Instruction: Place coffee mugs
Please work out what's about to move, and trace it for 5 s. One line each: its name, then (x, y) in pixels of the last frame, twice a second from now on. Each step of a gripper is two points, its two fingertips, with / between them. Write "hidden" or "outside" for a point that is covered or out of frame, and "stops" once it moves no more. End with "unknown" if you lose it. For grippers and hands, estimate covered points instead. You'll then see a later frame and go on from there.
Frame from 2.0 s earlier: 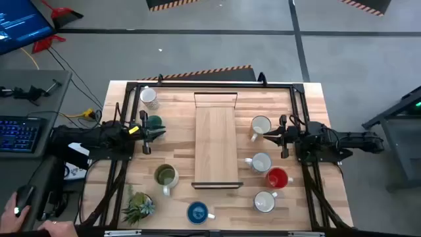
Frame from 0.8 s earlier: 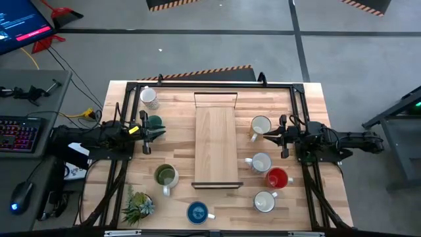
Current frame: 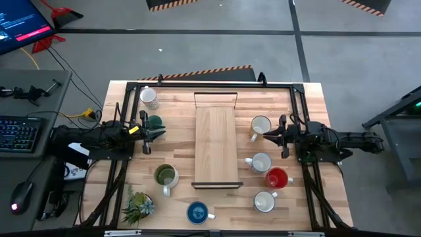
robot's right gripper: (263, 136)/(263, 135) (263, 136)/(263, 134) (263, 134)/(263, 133) (272, 121)/(272, 119) (270, 113)/(271, 112) (259, 125)/(260, 120) (260, 135)/(261, 129) (259, 139)/(260, 133) (256, 137)/(258, 132) (257, 136)/(258, 131) (256, 134)/(256, 134)

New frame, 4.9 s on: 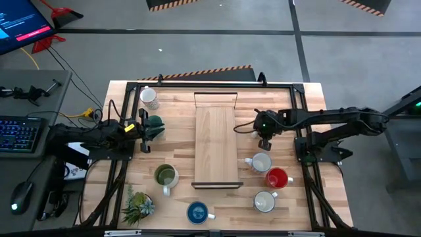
yellow mug with white handle: (261, 124) (259, 120) (239, 110) (225, 111) (212, 113) (210, 113) (209, 113) stops
robot's right gripper: (258, 134)/(258, 134) (252, 125)/(252, 125) (238, 115)/(238, 115) (218, 118)/(218, 118) (210, 123)/(210, 123) (206, 122)/(206, 122) (206, 122)/(206, 122) (206, 123)/(206, 122) (205, 122)/(205, 120) (201, 120)/(202, 116) (201, 118)/(202, 113)

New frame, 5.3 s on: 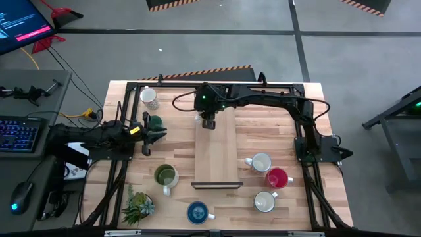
robot's left gripper: (167, 130)/(167, 133) (167, 130)/(167, 133) (164, 128)/(164, 131) (166, 134)/(165, 137) (165, 131)/(165, 134) (155, 117)/(156, 119) (151, 108)/(152, 110) (146, 100)/(148, 102) (155, 100)/(157, 102) (154, 97)/(155, 98) (151, 97)/(153, 99)
robot's right gripper: (200, 115)/(201, 110) (224, 120)/(224, 114) (257, 126)/(258, 120) (261, 143)/(261, 138) (251, 139)/(251, 134) (248, 134)/(249, 129) (247, 137)/(248, 132) stops

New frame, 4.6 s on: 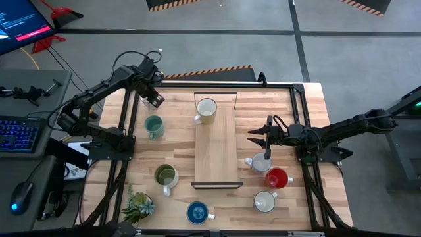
white patterned mug: (149, 99) (149, 99) (149, 99) (149, 99) (149, 99) (151, 94) (162, 98) (181, 119) (194, 131) (202, 134) (204, 137)
robot's left gripper: (153, 96)/(154, 98) (151, 97)/(153, 99) (152, 101)/(154, 103) (153, 104)/(155, 106) (154, 105)/(154, 106) (156, 97)/(156, 97) (167, 103)/(167, 103) (180, 124)/(180, 124) (192, 140)/(192, 140) (199, 141)/(199, 141) (203, 145)/(203, 145)

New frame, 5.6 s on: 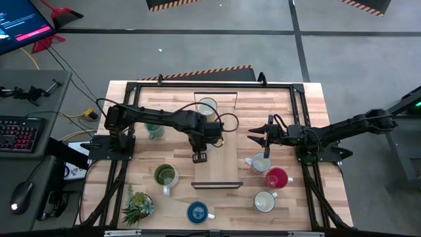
robot's left gripper: (202, 148)/(202, 149) (204, 146)/(204, 150) (193, 136)/(193, 141) (167, 133)/(167, 138) (153, 130)/(154, 134) (165, 137)/(165, 140) (171, 137)/(171, 141) (171, 134)/(171, 138) stops
robot's right gripper: (247, 136)/(248, 131) (247, 136)/(248, 131) (247, 136)/(248, 131) (247, 137)/(248, 133) (247, 137)/(248, 132) (247, 137)/(248, 132) (248, 134)/(248, 129) (246, 133)/(247, 129) (261, 140)/(261, 135) (262, 155)/(263, 150) (260, 158)/(261, 153)

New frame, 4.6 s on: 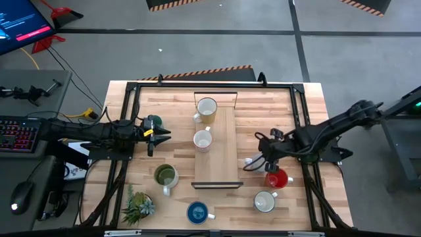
pale grey mug: (260, 163) (260, 163) (259, 162) (256, 153) (250, 135) (236, 118) (229, 116) (229, 112) stops
robot's right gripper: (262, 157)/(263, 152) (259, 158)/(260, 154) (256, 158)/(258, 153) (258, 146)/(258, 146) (252, 126)/(252, 126) (242, 112)/(242, 112) (232, 113)/(232, 113) (232, 107)/(232, 107) stops

